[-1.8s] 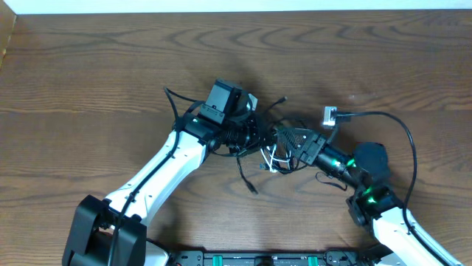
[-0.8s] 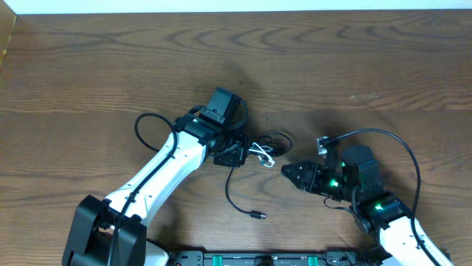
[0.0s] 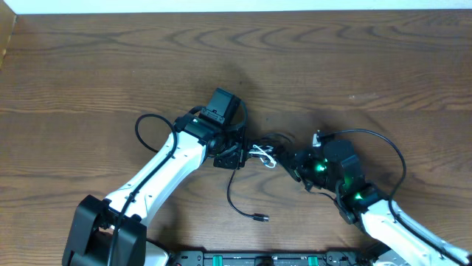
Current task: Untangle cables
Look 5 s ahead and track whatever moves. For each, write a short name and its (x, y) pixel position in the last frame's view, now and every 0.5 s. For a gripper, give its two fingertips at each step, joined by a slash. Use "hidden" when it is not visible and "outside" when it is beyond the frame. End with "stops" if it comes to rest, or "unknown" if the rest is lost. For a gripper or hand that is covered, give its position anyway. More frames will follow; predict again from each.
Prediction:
black cable: (254, 156) (253, 153) (252, 145) (254, 138) (253, 153) (265, 163) (285, 162) (300, 156) (314, 149) (323, 152) (322, 152)
white cable: (263, 155) (257, 157) (254, 152) (256, 145) (257, 156) (269, 160) (290, 155) (303, 149) (317, 142) (326, 145) (330, 147)
robot's left gripper: (250, 155)/(250, 153) (250, 156)/(251, 152) (246, 141)/(248, 139) (255, 133)/(256, 132) (249, 158)/(250, 156) (246, 160)/(250, 152) (230, 167)/(245, 141) (251, 150)/(277, 143) (267, 145)/(292, 157) (278, 125)/(302, 136) (298, 150)/(319, 163)
robot's right gripper: (276, 155)/(276, 155) (251, 163)/(251, 163) (262, 158)/(268, 159) (260, 169)/(266, 164) (258, 169)/(269, 163) (269, 156)/(269, 156) (298, 144)/(298, 144) (308, 123)/(308, 123) (322, 114)/(322, 114) (328, 116)/(328, 116) (326, 115)/(326, 115)

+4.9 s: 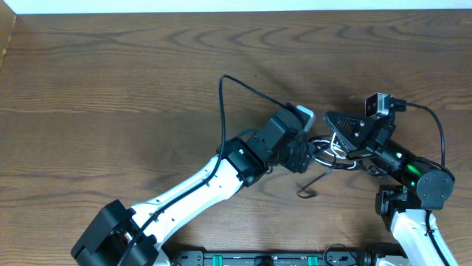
black cable: (329, 157) (304, 137) (322, 149) (320, 148) (318, 146) (306, 137) (263, 118) (279, 123) (286, 145) (301, 150) (307, 155)
white cable: (333, 152) (322, 131) (330, 141) (330, 139) (330, 137) (320, 128) (284, 120) (283, 129) (292, 145) (306, 158) (306, 164)
robot's left gripper: (296, 139)/(318, 153) (278, 146)/(298, 153) (292, 152)/(313, 167) (303, 142)/(324, 155) (295, 128)/(319, 140) (294, 139)/(295, 139) (238, 124)/(240, 124) (257, 122)/(258, 122) (278, 151)/(279, 151) (251, 152)/(275, 156) (245, 141)/(275, 140)
robot's right gripper: (326, 116)/(326, 116) (332, 112)/(332, 112) (332, 111)/(332, 111) (332, 110)/(332, 110) (333, 111)/(333, 111) (332, 113)/(332, 113) (324, 121)/(325, 122) (310, 140)/(317, 141) (306, 132)/(314, 131) (323, 123)/(323, 123) (323, 120)/(323, 120)

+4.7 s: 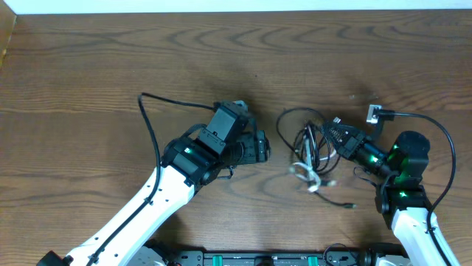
black cable: (310, 148) (305, 160) (301, 171) (301, 175) (305, 183) (296, 183) (241, 132) (233, 144) (235, 144) (237, 144) (243, 146)
white cable: (313, 163) (301, 165) (292, 168) (291, 172) (295, 180) (292, 189) (257, 150) (262, 143) (266, 144) (270, 144) (270, 144)
robot's left gripper: (239, 147)/(268, 144) (254, 141)/(282, 145) (265, 133)/(290, 149) (279, 145)/(293, 171) (296, 148)/(302, 168) (300, 164)/(300, 165) (241, 114)/(242, 114) (237, 126)/(256, 122) (238, 137)/(271, 143) (241, 126)/(278, 135) (261, 139)/(263, 139)
robot's right gripper: (324, 125)/(324, 125) (320, 120)/(320, 120) (312, 137)/(312, 137) (310, 141)/(310, 141) (311, 148)/(311, 148) (312, 146)/(311, 145) (309, 136)/(312, 132) (297, 136)/(308, 137) (313, 140)/(332, 151) (322, 146)/(343, 161) (327, 146)/(348, 163)

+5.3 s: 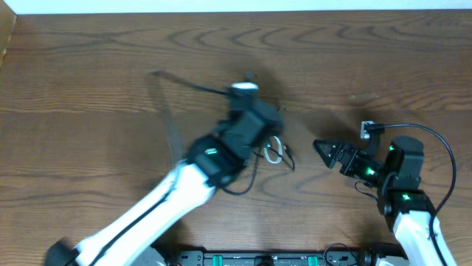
black cable: (251, 148) (246, 150) (253, 154) (254, 155) (256, 159) (253, 157) (249, 154) (246, 151) (249, 154) (252, 157) (248, 145)
white cable: (267, 144) (252, 135) (265, 139) (268, 141) (269, 145) (267, 145) (264, 144) (263, 144) (266, 146) (266, 150) (262, 142)
robot's left gripper: (253, 118)/(255, 118) (238, 112)/(239, 111) (250, 119)/(251, 118) (255, 121)/(256, 120) (266, 126)/(267, 125) (268, 125)/(268, 124) (267, 125)/(269, 124) (255, 116)/(256, 115) (258, 118)/(259, 117) (267, 123)/(268, 122) (250, 101)/(251, 100)
robot's right gripper: (316, 142)/(333, 150) (297, 167)/(301, 167) (276, 161)/(279, 164) (277, 152)/(279, 157) (275, 149)/(276, 154) (269, 157)/(269, 157) (310, 157)/(310, 157) (305, 153)/(310, 158) (271, 163)/(274, 170) (266, 162)/(266, 162) (319, 165)/(319, 165)

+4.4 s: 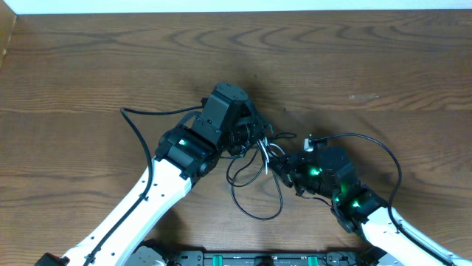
black cable: (252, 159) (249, 147) (245, 135) (254, 143) (263, 145) (256, 133) (241, 115) (239, 122) (234, 123) (242, 136) (262, 147)
white cable: (267, 151) (263, 144) (259, 136) (267, 140) (277, 142) (279, 136) (277, 127) (275, 137) (249, 152) (255, 168) (277, 180)
robot's left gripper: (266, 123)/(267, 122) (258, 110)/(259, 109) (247, 99)/(247, 98) (267, 111)/(268, 110) (276, 107)/(277, 106) (254, 82)/(254, 81) (234, 78)/(235, 78) (231, 108)/(232, 108) (227, 100)/(228, 101) (267, 113)/(268, 113) (277, 116)/(278, 115)
robot's right gripper: (266, 161)/(266, 161) (306, 170)/(306, 170) (291, 151)/(296, 158) (263, 162)/(265, 169) (266, 168)/(266, 168) (310, 160)/(310, 160) (341, 155)/(341, 156) (370, 154)/(377, 165) (334, 138)/(346, 149) (298, 152)/(304, 140) (278, 144)/(292, 132)

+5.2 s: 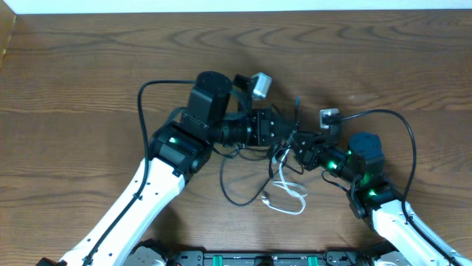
black cable: (270, 149) (308, 136) (311, 139) (306, 146) (299, 151) (293, 157) (289, 154) (284, 143) (264, 141) stops
white cable: (285, 183) (310, 170) (315, 174) (314, 181) (315, 183) (315, 185) (314, 181) (310, 170) (303, 165) (299, 161) (294, 159)
robot's left gripper: (294, 127)/(295, 127) (269, 144)/(270, 144) (260, 139)/(275, 147) (282, 142)/(299, 162) (294, 132)/(312, 152) (312, 145)/(313, 147) (295, 128)/(296, 129) (281, 120)/(283, 121) (274, 116)/(275, 117) stops
robot's right gripper: (287, 134)/(292, 133) (332, 123)/(332, 123) (319, 135)/(319, 135) (312, 151)/(312, 151) (302, 157)/(302, 157) (297, 161)/(297, 161) (302, 164)/(302, 164) (308, 158)/(313, 160) (294, 144)/(309, 143) (289, 155)/(294, 154) (280, 158)/(285, 149)

